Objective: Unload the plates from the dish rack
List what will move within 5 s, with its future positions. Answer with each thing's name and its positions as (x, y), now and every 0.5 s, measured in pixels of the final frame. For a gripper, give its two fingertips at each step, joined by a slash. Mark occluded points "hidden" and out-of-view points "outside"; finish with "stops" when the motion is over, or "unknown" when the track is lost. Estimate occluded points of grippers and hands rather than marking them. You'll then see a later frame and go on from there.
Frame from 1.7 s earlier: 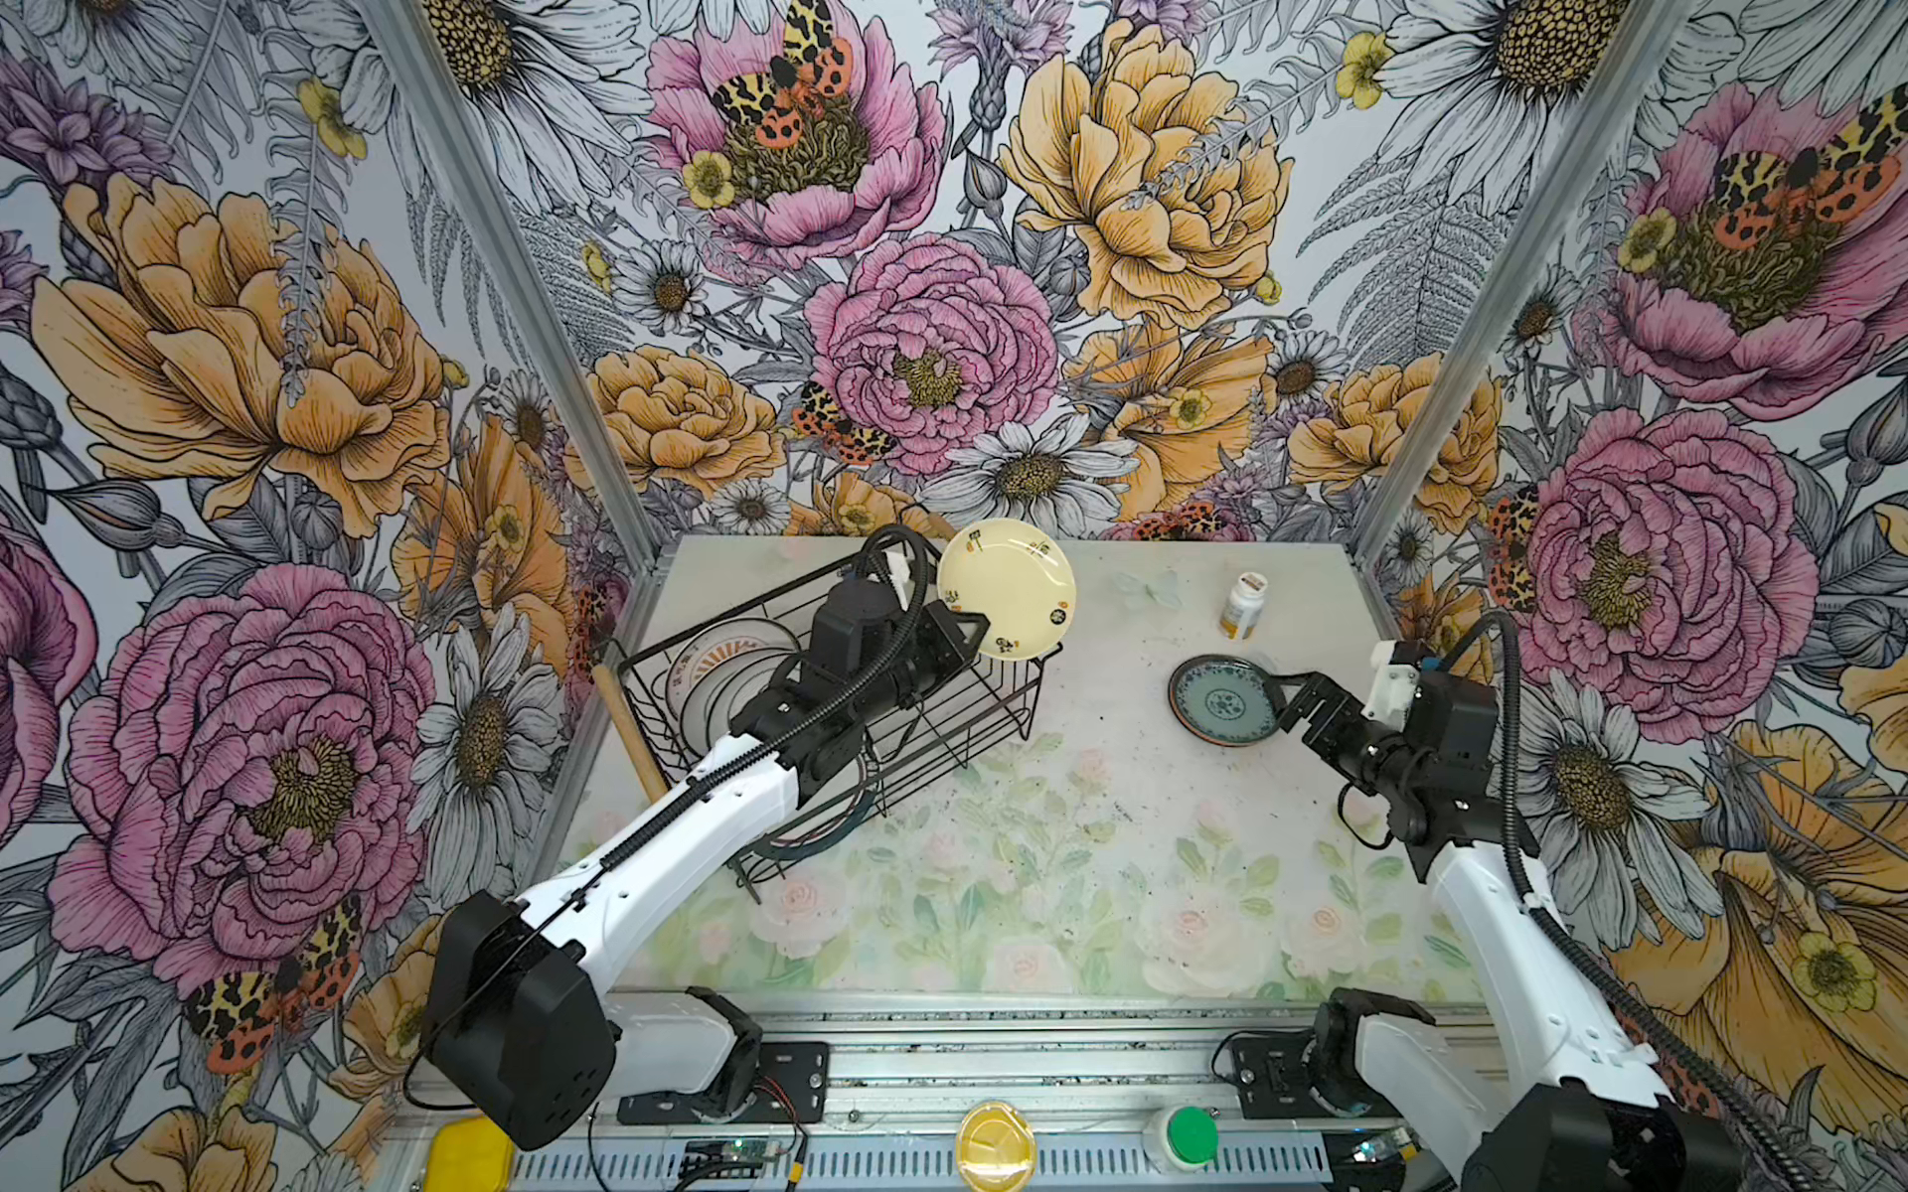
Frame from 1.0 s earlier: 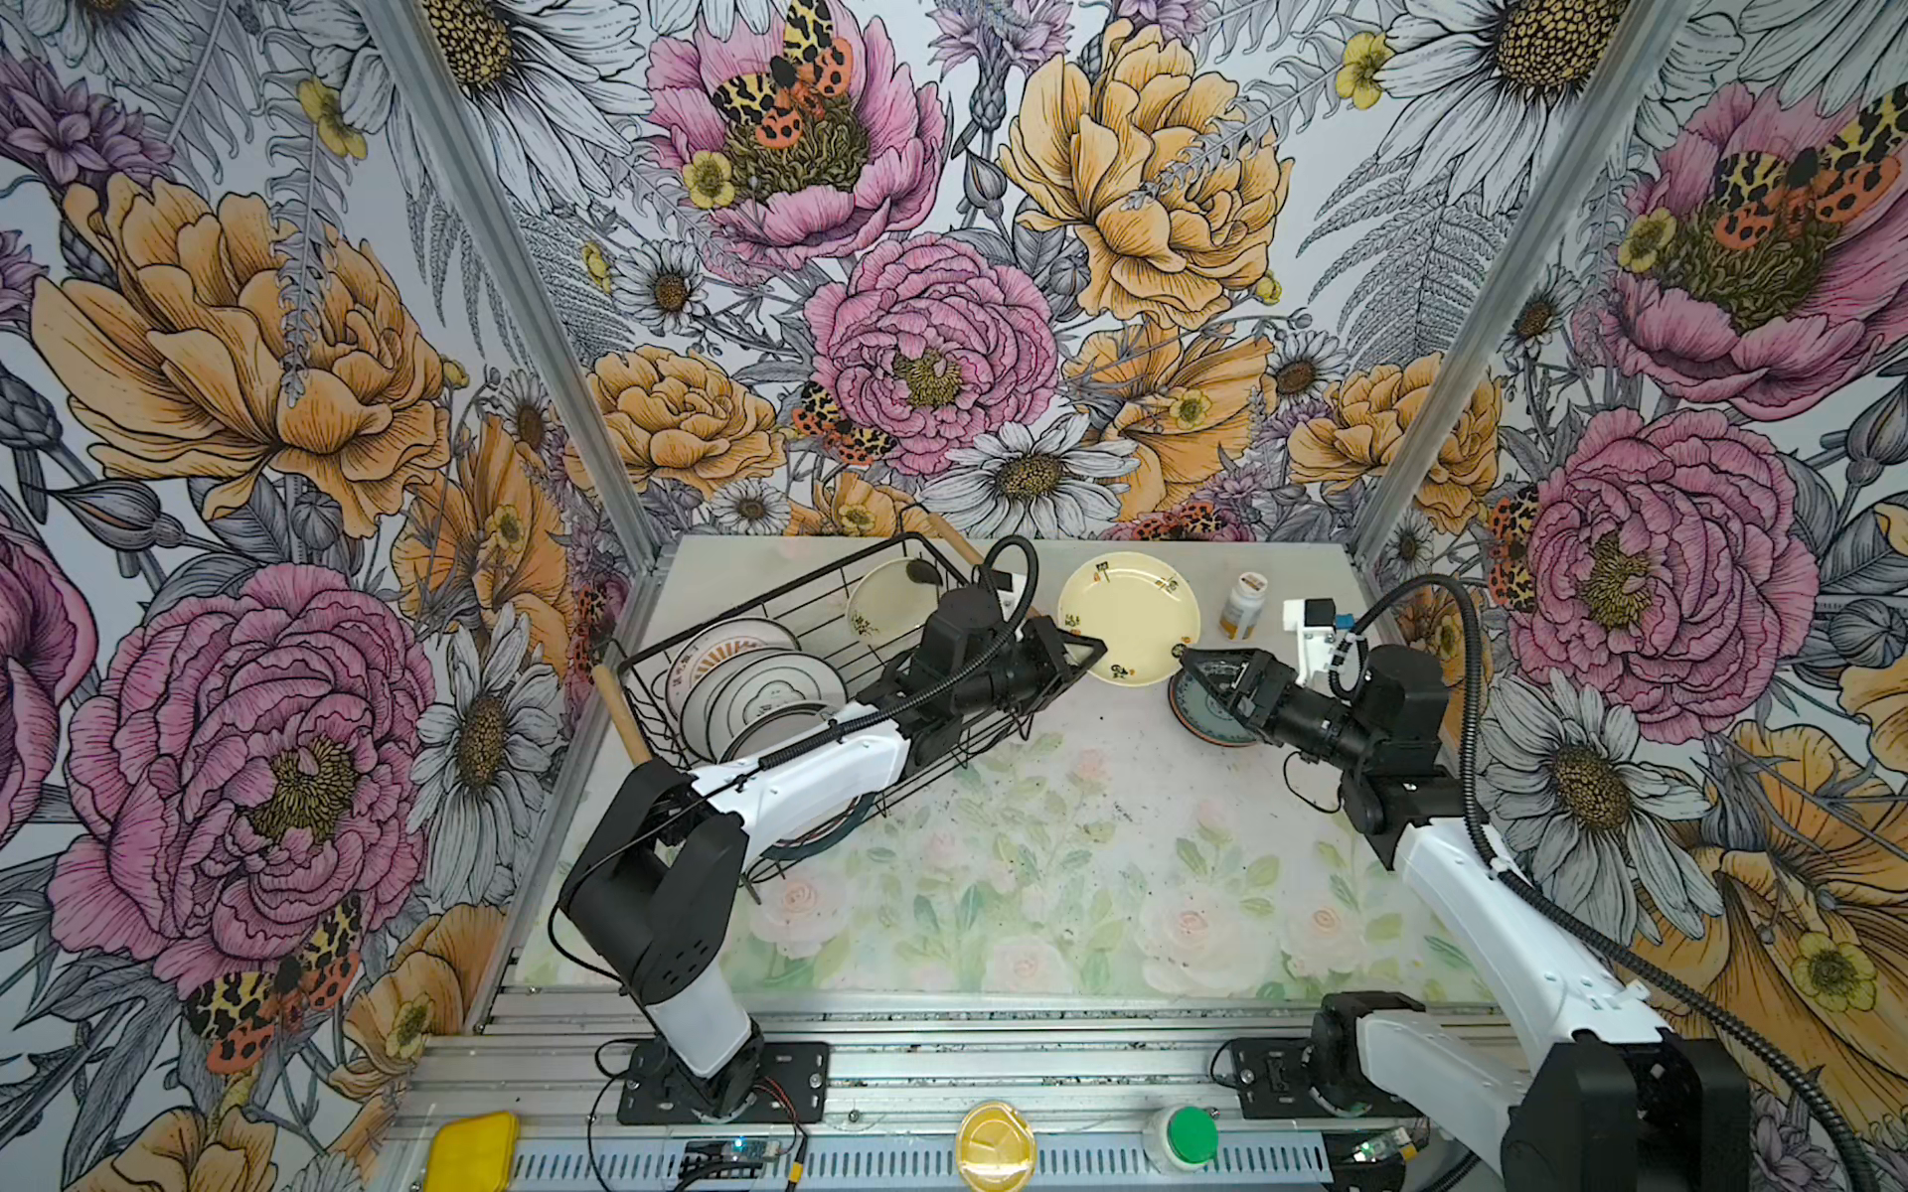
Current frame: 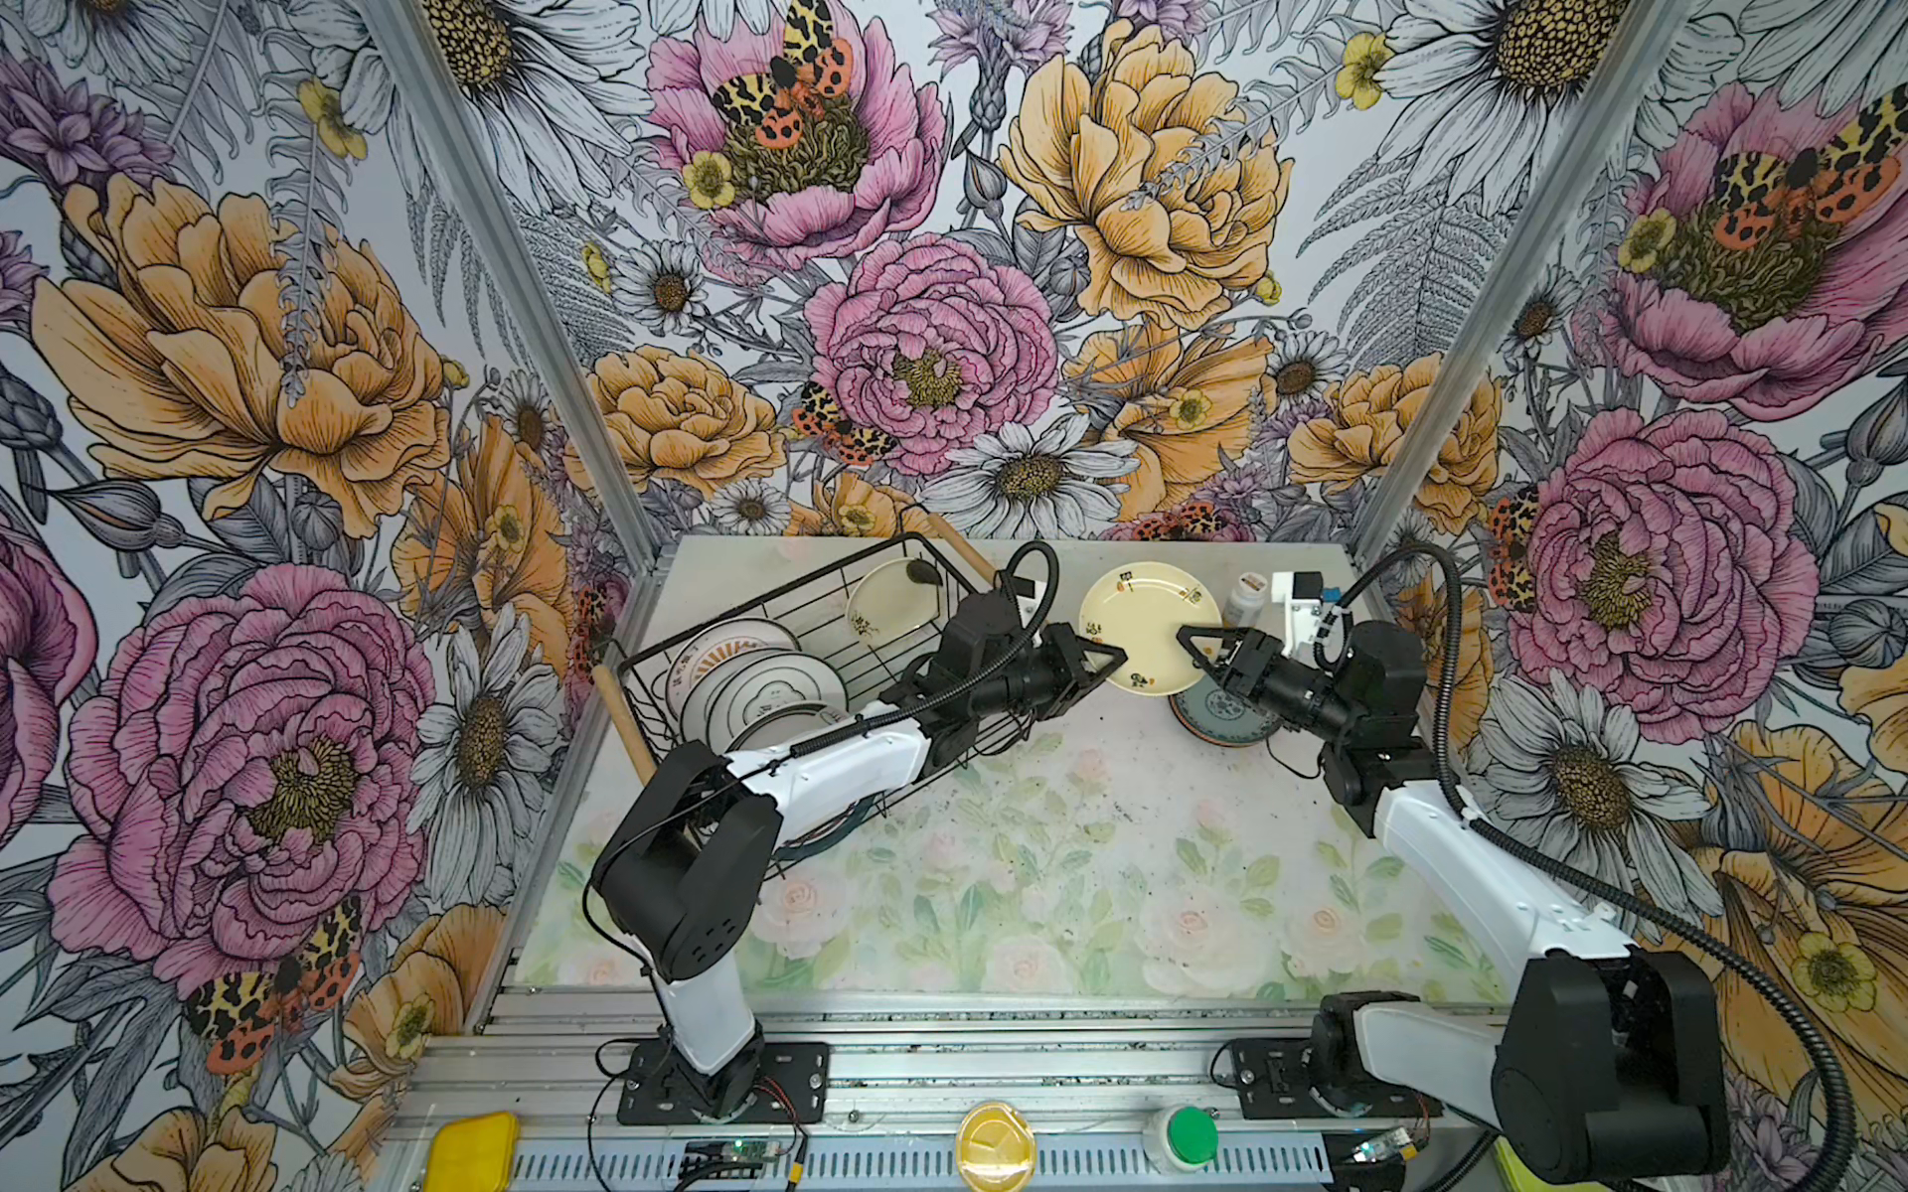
cream plate with small motifs: (1148, 629) (1153, 626) (1157, 623) (1163, 612) (1240, 516) (1304, 598) (1368, 681) (1344, 700) (1300, 703) (1255, 706) (1237, 700)
left gripper: (1127, 650)/(1121, 662) (1132, 647)/(1126, 659) (1136, 647)/(1130, 659) (1143, 635)/(1141, 650) (1091, 611)/(1088, 626) (980, 607)/(986, 620) (869, 603)/(885, 615) (846, 598)/(865, 616) stops
right gripper: (1178, 626)/(1181, 641) (1175, 628)/(1178, 641) (1178, 629)/(1181, 641) (1184, 615)/(1187, 627) (1264, 521)/(1270, 533) (1309, 601)/(1316, 613) (1354, 681)/(1362, 693) (1335, 703)/(1344, 715) (1302, 710)/(1309, 722) (1268, 717)/(1274, 729) (1252, 709)/(1261, 724)

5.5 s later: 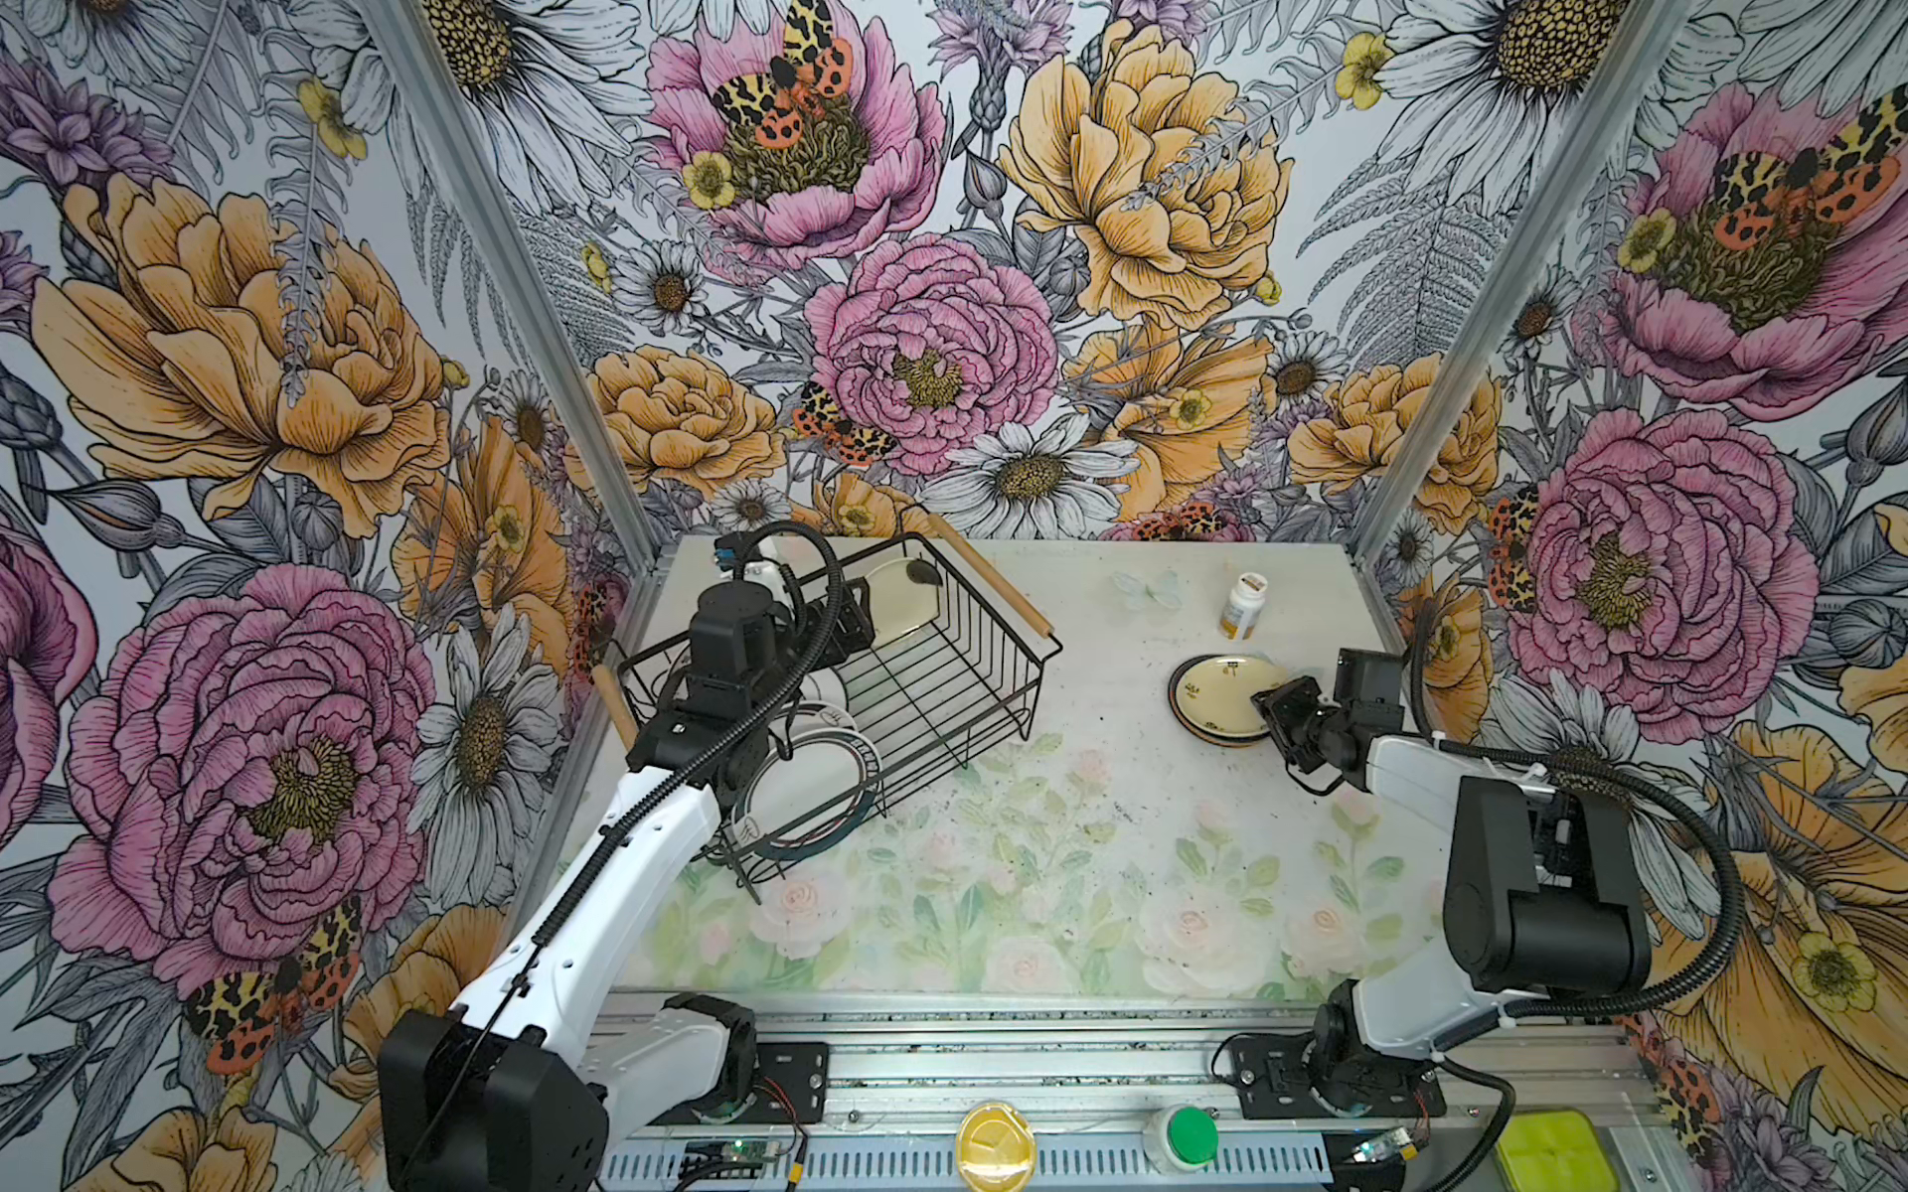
left gripper: (850, 587)/(870, 623) (850, 587)/(870, 623) (853, 589)/(874, 625) (861, 595)/(880, 629) (872, 598)/(882, 632) (884, 597)/(882, 632) stops
right gripper: (1252, 697)/(1261, 712) (1243, 697)/(1252, 712) (1232, 702)/(1244, 716) (1228, 703)/(1245, 720) (1234, 693)/(1245, 714) (1244, 675)/(1243, 702) (1254, 657)/(1241, 690) stops

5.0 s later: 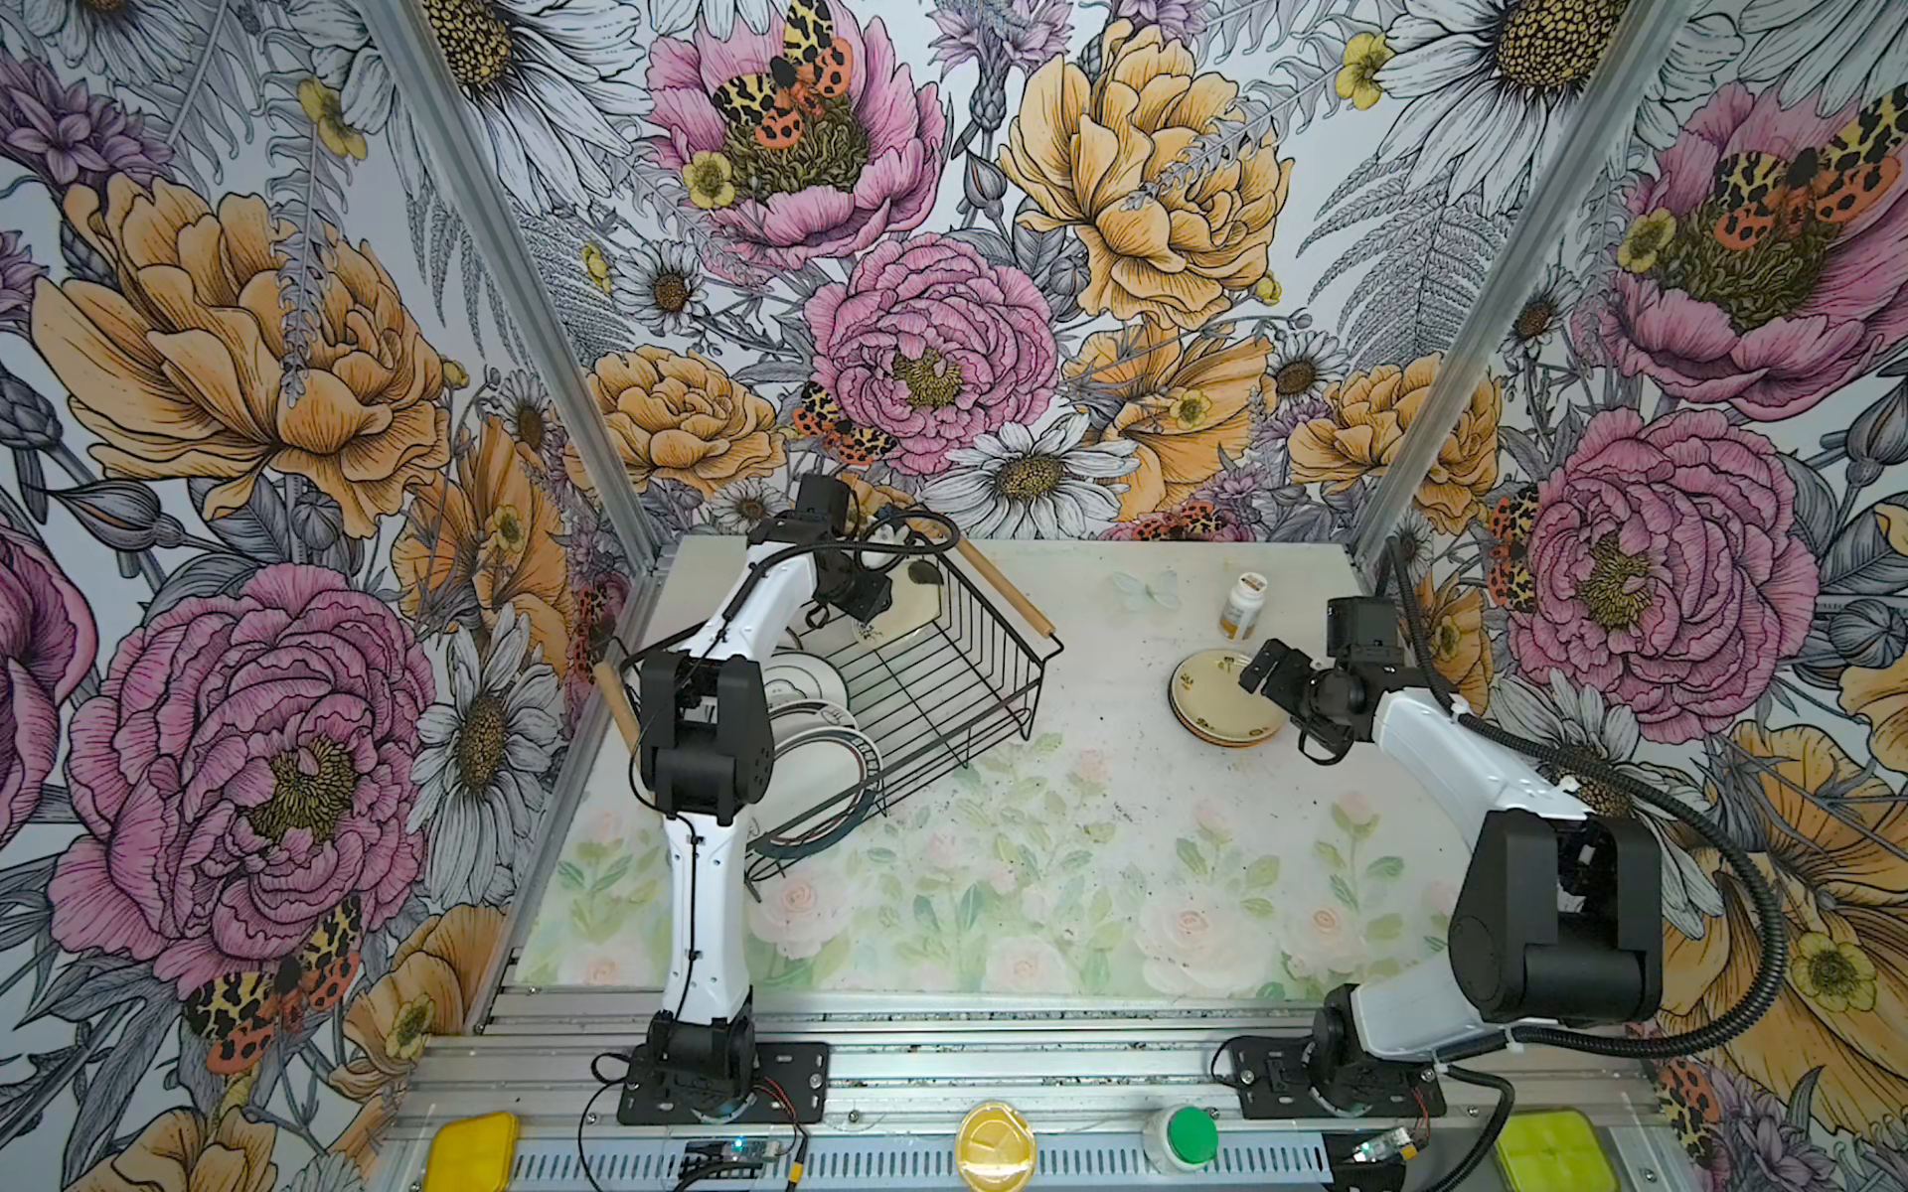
cream plate with dark patch: (894, 599) (894, 599) (894, 599) (881, 563) (860, 504) (858, 494) (880, 607) (1013, 627) (1096, 621) (1107, 626) (1114, 622)
left gripper: (888, 593)/(870, 620) (886, 599)/(870, 620) (879, 605)/(870, 617) (864, 576)/(862, 587) (837, 528)/(847, 537) (844, 519)/(856, 525) (878, 631)/(887, 641) (1010, 647)/(1006, 662) (1091, 639)/(1085, 651) (1101, 644)/(1095, 656) (1107, 638)/(1102, 652)
right gripper: (1258, 650)/(1240, 685) (1261, 650)/(1243, 685) (1261, 650)/(1243, 685) (1268, 638)/(1250, 674) (1280, 618)/(1262, 656) (1249, 616)/(1247, 662) (1212, 655)/(1229, 715) (1169, 667)/(1196, 725) (1131, 658)/(1157, 703) (1124, 629)/(1132, 651) (1128, 623)/(1133, 637)

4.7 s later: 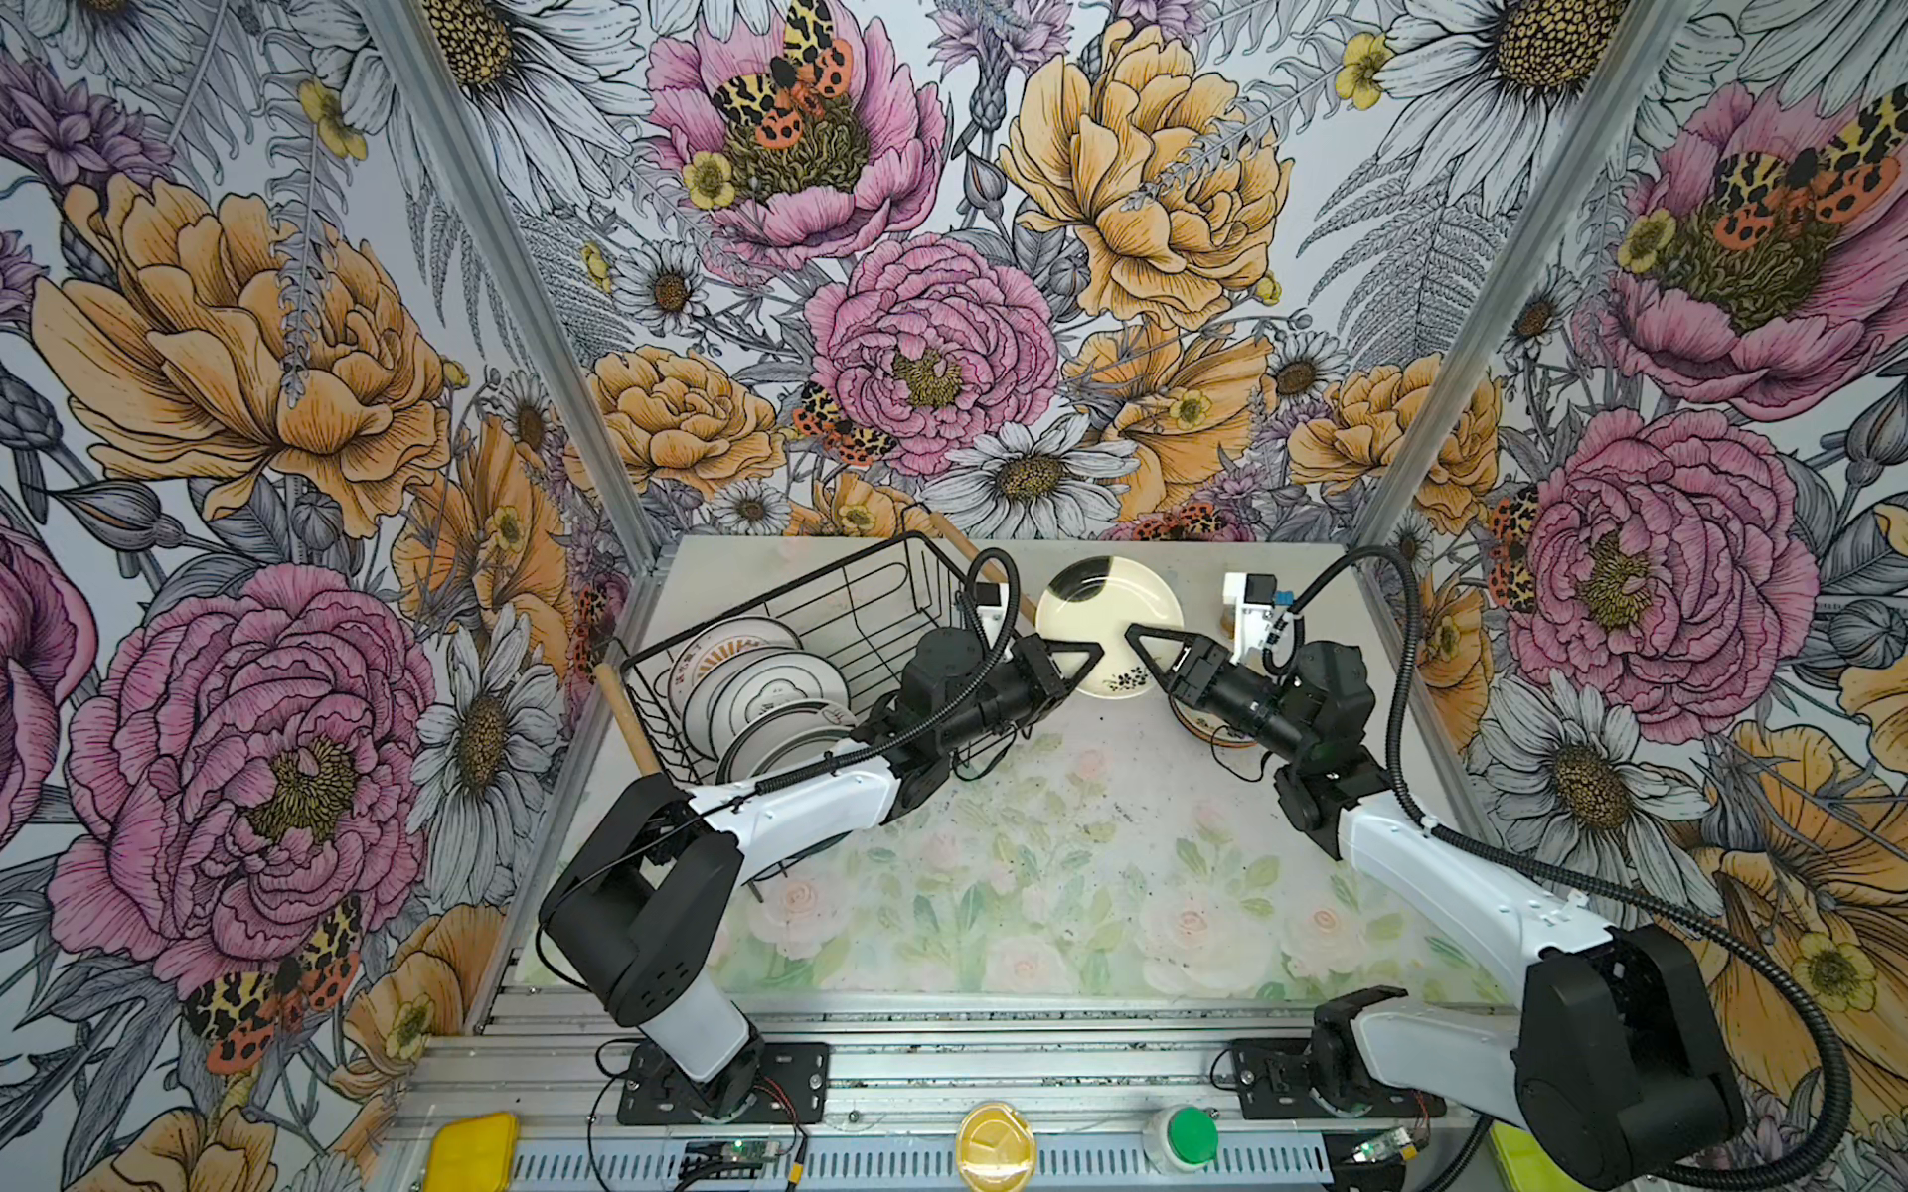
cream plate with dark patch: (1109, 626) (1118, 620) (1124, 601) (1179, 486) (1337, 414) (1396, 502) (1357, 648) (1309, 704) (1274, 705) (1257, 701) (1246, 691)
left gripper: (1103, 644)/(1097, 656) (1109, 635)/(1106, 650) (1111, 633)/(1110, 648) (1010, 617)/(1014, 634) (883, 615)/(896, 631) (836, 619)/(855, 637) stops
right gripper: (1124, 623)/(1130, 641) (1130, 623)/(1136, 635) (1138, 602)/(1144, 613) (1197, 486)/(1203, 498) (1329, 452)/(1339, 458) (1374, 551)/(1385, 557) (1344, 675)/(1354, 685) (1313, 722)/(1320, 734) (1285, 721)/(1293, 733) (1270, 712)/(1278, 724) (1261, 697)/(1267, 709)

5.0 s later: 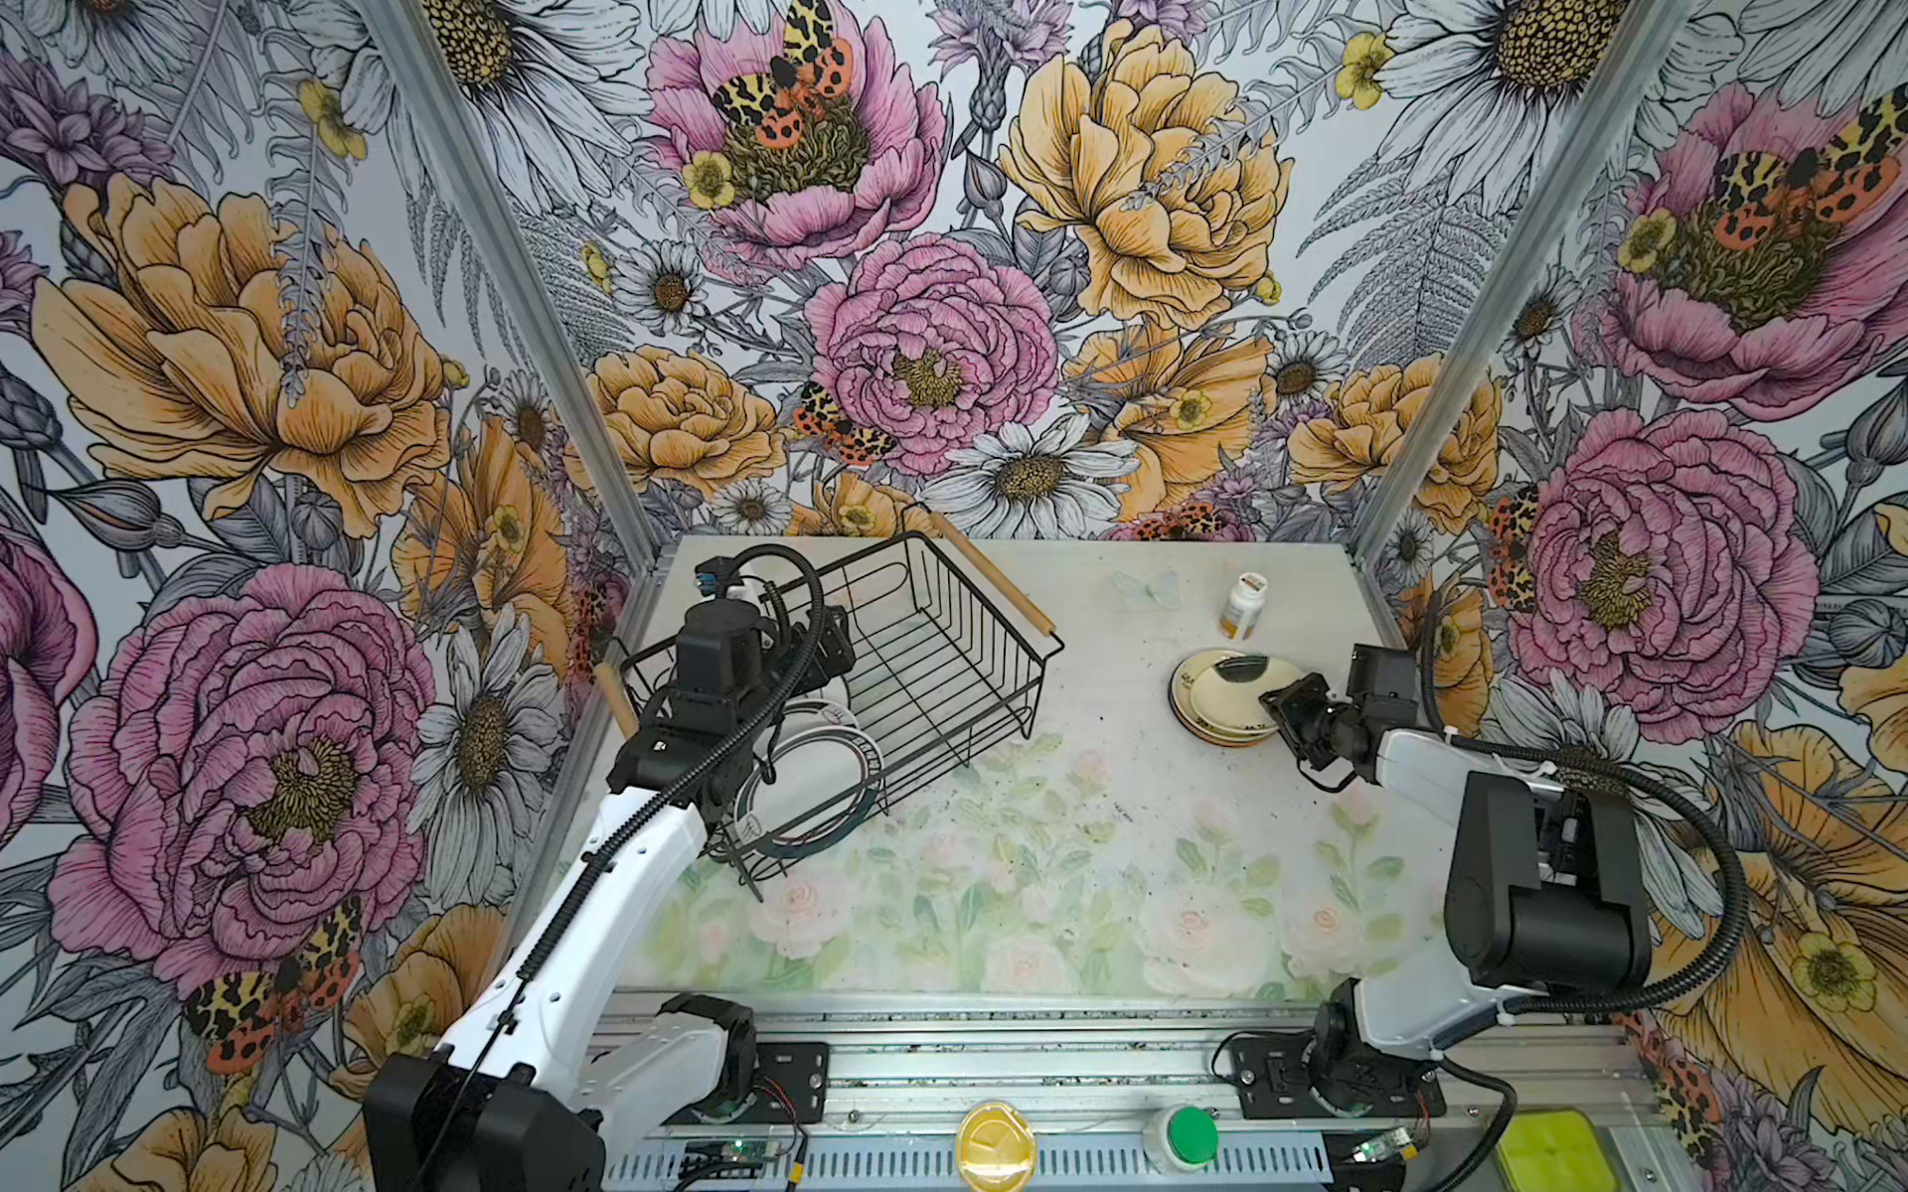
left gripper: (829, 611)/(853, 635) (829, 611)/(853, 635) (829, 611)/(853, 635) (827, 614)/(851, 638) (821, 617)/(845, 642) (810, 622)/(834, 650) (803, 652)/(832, 680) (810, 706)/(844, 727) (812, 743)/(850, 765) (799, 743)/(840, 769) (791, 734)/(832, 763)
right gripper: (1258, 697)/(1267, 709) (1246, 697)/(1255, 709) (1236, 701)/(1245, 712) (1227, 705)/(1237, 715) (1214, 682)/(1226, 714) (1201, 650)/(1213, 712) (1201, 648)/(1212, 698) stops

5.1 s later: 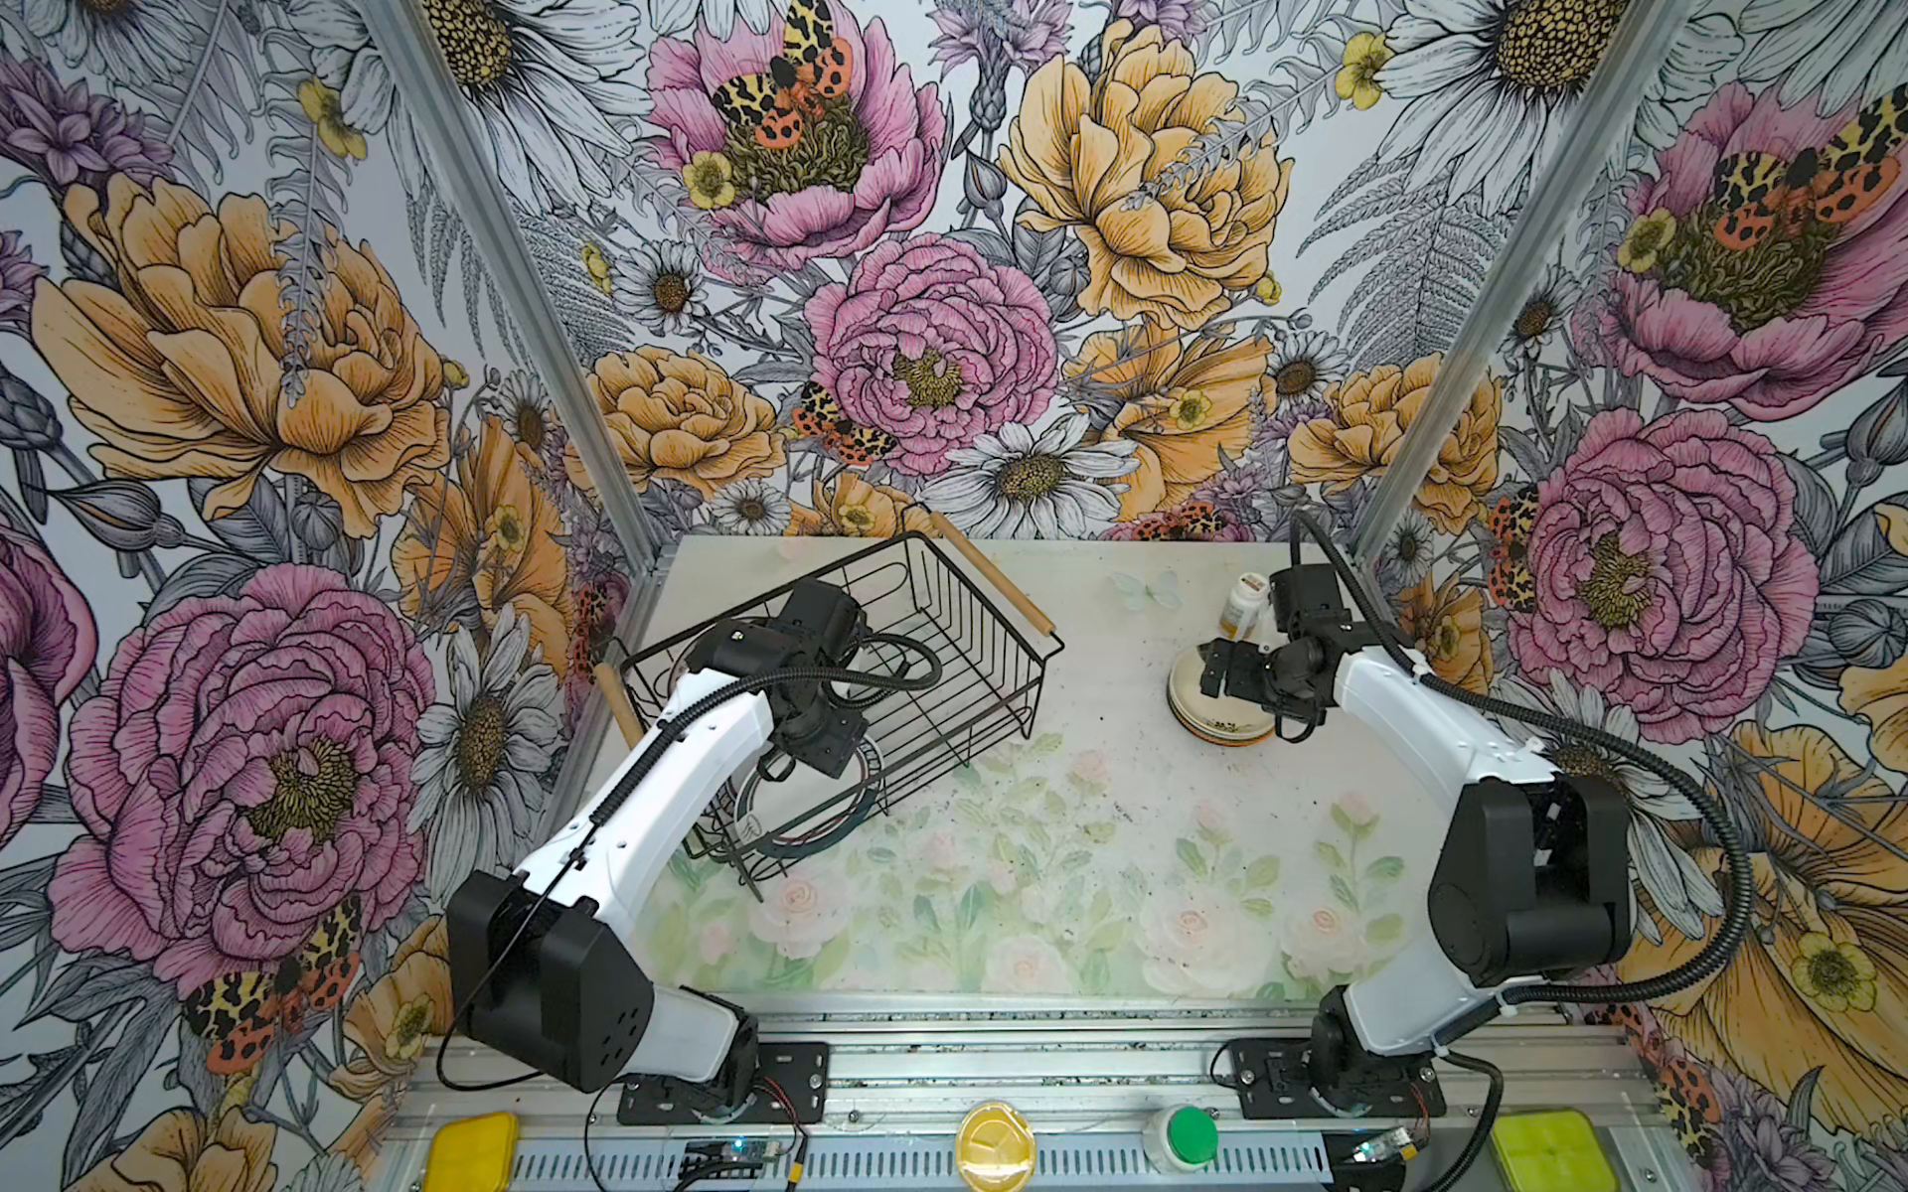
black wire dish rack: (835, 691) (835, 691) (835, 691) (823, 672) (810, 655) stops
left gripper: (790, 733)/(832, 763) (787, 730)/(829, 760) (784, 724)/(823, 757) (780, 717)/(822, 749) (775, 712)/(817, 738) stops
right gripper: (1201, 647)/(1201, 691) (1127, 668)/(1112, 709) (1040, 682)/(1029, 730) (1010, 638)/(1003, 687) (998, 603)/(988, 647) (1013, 608)/(1001, 648) (1056, 610)/(1042, 654) (1081, 619)/(1064, 661) (1101, 621)/(1083, 663) stops

